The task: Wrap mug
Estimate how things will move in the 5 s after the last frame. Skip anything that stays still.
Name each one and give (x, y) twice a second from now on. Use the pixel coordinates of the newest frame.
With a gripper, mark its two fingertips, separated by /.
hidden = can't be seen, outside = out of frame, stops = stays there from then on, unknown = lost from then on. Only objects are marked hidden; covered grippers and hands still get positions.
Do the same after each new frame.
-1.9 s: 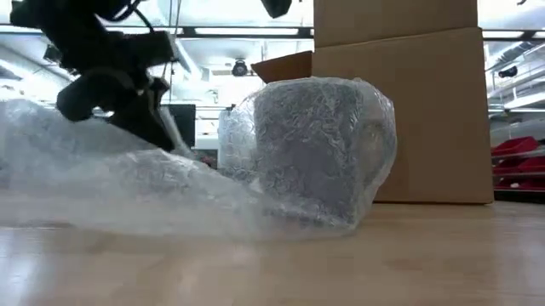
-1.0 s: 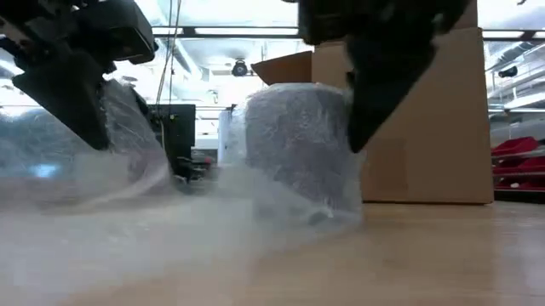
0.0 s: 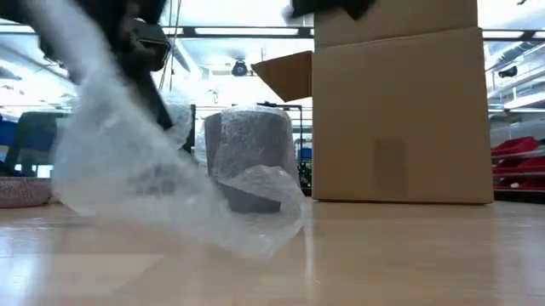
bubble wrap sheet: (167, 165) (213, 143) (214, 140) (207, 135) (206, 131) (210, 130) (225, 123) (241, 130) (235, 131) (229, 124) (226, 124)
left gripper: (168, 128)/(172, 126) (177, 92)/(181, 88) (177, 89)/(181, 86) (174, 84)/(177, 81) (173, 82)/(176, 78) (173, 82)/(176, 78) (185, 50)/(189, 46) (215, 39)/(219, 36) (199, 45)/(203, 41) (188, 16)/(193, 13) (195, 20)/(199, 16)
right gripper: (288, 20)/(291, 14) (233, 25)/(215, 2) (266, 27)/(258, 16) (305, 46)/(291, 25) (301, 41)/(290, 24) (270, 38)/(253, 19) (267, 41)/(257, 30) (266, 60)/(260, 48) (254, 80)/(251, 75) (243, 81)/(238, 76) (225, 89)/(221, 84)

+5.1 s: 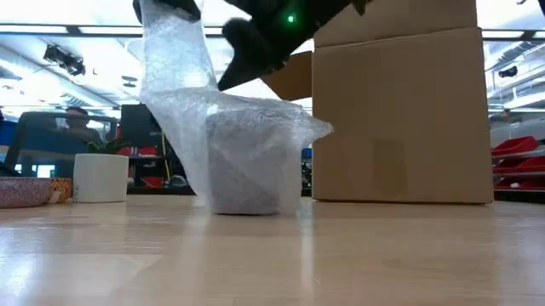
bubble wrap sheet: (225, 124) (219, 124) (219, 123) (222, 122) (217, 122) (212, 119) (209, 116) (211, 119) (215, 124) (216, 129) (220, 132)
left gripper: (196, 20)/(200, 17) (198, 20)/(203, 17) (200, 20)/(205, 16) (201, 20)/(205, 16) (200, 18)/(204, 14) (200, 18)/(204, 15) (202, 20)/(206, 17) (209, 27)/(213, 24) (213, 32)/(218, 28) (215, 35)/(220, 31) (219, 40)/(224, 36)
right gripper: (221, 91)/(218, 86) (216, 88)/(214, 82) (216, 84)/(214, 79) (220, 85)/(218, 80) (224, 81)/(220, 76) (241, 50)/(236, 47) (267, 0)/(260, 0) (225, 30)/(216, 20) (207, 69)/(198, 57) (232, 103)/(226, 97) (242, 119)/(237, 115)

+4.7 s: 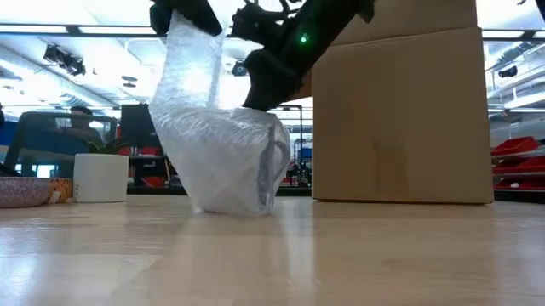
gray mug: (239, 165) (240, 165) (241, 164) (241, 164) (241, 164) (241, 164) (245, 162) (247, 164) (255, 166) stops
bubble wrap sheet: (217, 131) (222, 133) (226, 135) (229, 136) (229, 136) (230, 137) (238, 135) (239, 134) (250, 137) (253, 138) (248, 137)
left gripper: (216, 36)/(221, 31) (220, 43)/(225, 39) (224, 50)/(229, 46) (227, 53)/(232, 49) (228, 54)/(233, 50) (229, 54)/(234, 51) (232, 52)/(237, 49) (233, 51)/(238, 48) (238, 47)/(243, 44) stops
right gripper: (242, 116)/(238, 112) (242, 121)/(237, 117) (242, 126)/(237, 121) (238, 127)/(233, 123) (232, 126)/(227, 121) (226, 125)/(221, 120) (251, 128)/(246, 124) (255, 128)/(251, 124) (277, 139)/(271, 135) (279, 142)/(273, 138) (296, 115)/(291, 111)

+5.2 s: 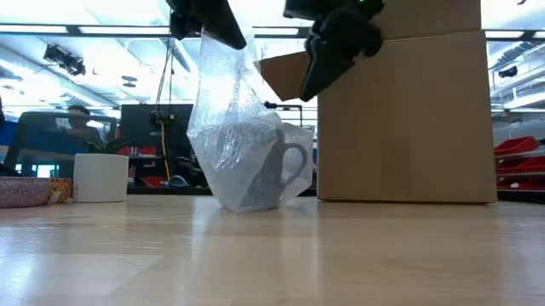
gray mug: (254, 166) (254, 166) (236, 166) (221, 165) (224, 164) (237, 162) (238, 163) (239, 163) (238, 164) stops
bubble wrap sheet: (244, 136) (244, 136) (235, 137) (223, 143) (227, 142) (237, 141) (238, 139) (239, 138) (238, 139) (234, 142) (233, 146)
left gripper: (241, 49)/(246, 45) (243, 48)/(248, 43) (243, 48)/(248, 43) (244, 47)/(249, 43) (247, 44)/(252, 39) (242, 42)/(247, 38) (240, 33)/(245, 29) (238, 23)/(244, 19) (237, 34)/(242, 30) (236, 59)/(241, 55) (235, 77)/(240, 72)
right gripper: (306, 102)/(301, 98) (324, 152)/(318, 147) (295, 150)/(290, 145) (290, 125)/(285, 120) (272, 86)/(267, 80) (279, 140)/(274, 135) (284, 149)/(278, 144) (288, 158)/(283, 153) (291, 158)/(286, 153) (293, 128)/(288, 123) (272, 79)/(266, 74)

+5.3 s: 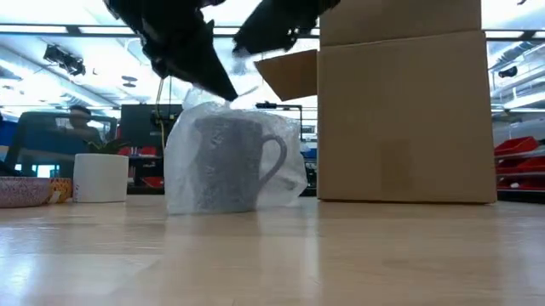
gray mug: (234, 165) (234, 165) (237, 164) (241, 164) (254, 164) (309, 163) (336, 163) stops
bubble wrap sheet: (232, 151) (233, 154) (236, 151) (243, 152) (258, 153) (311, 154) (337, 156) stops
left gripper: (232, 101)/(238, 97) (236, 110)/(242, 105) (236, 99)/(242, 94) (190, 118)/(196, 114) (164, 137)/(170, 133) (216, 156)/(222, 152) (235, 170)/(240, 165) (229, 174)/(234, 170) (225, 175)/(230, 171) stops
right gripper: (240, 57)/(233, 52) (241, 88)/(228, 77) (245, 114)/(238, 107) (246, 124)/(239, 118) (257, 133)/(250, 128) (307, 137)/(299, 132) (331, 139)/(322, 134) (331, 112)/(324, 109) (339, 122)/(333, 120) (335, 146)/(329, 143) (334, 110)/(330, 107)

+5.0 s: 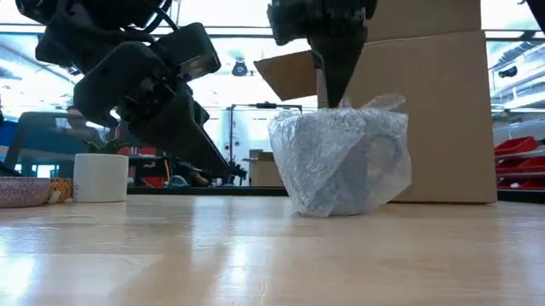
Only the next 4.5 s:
gray mug: (338, 164) (337, 164) (325, 162) (329, 162) (333, 162) (332, 162) stops
bubble wrap sheet: (341, 158) (340, 160) (327, 157) (331, 158) stops
right gripper: (334, 110)/(330, 107) (335, 156)/(329, 153) (333, 123)/(327, 121) (334, 141)/(328, 139) (336, 156)/(330, 153) (348, 129)/(342, 127) (347, 114)/(341, 112) (335, 118)/(329, 115) (325, 120)/(319, 117) (318, 135)/(312, 132)

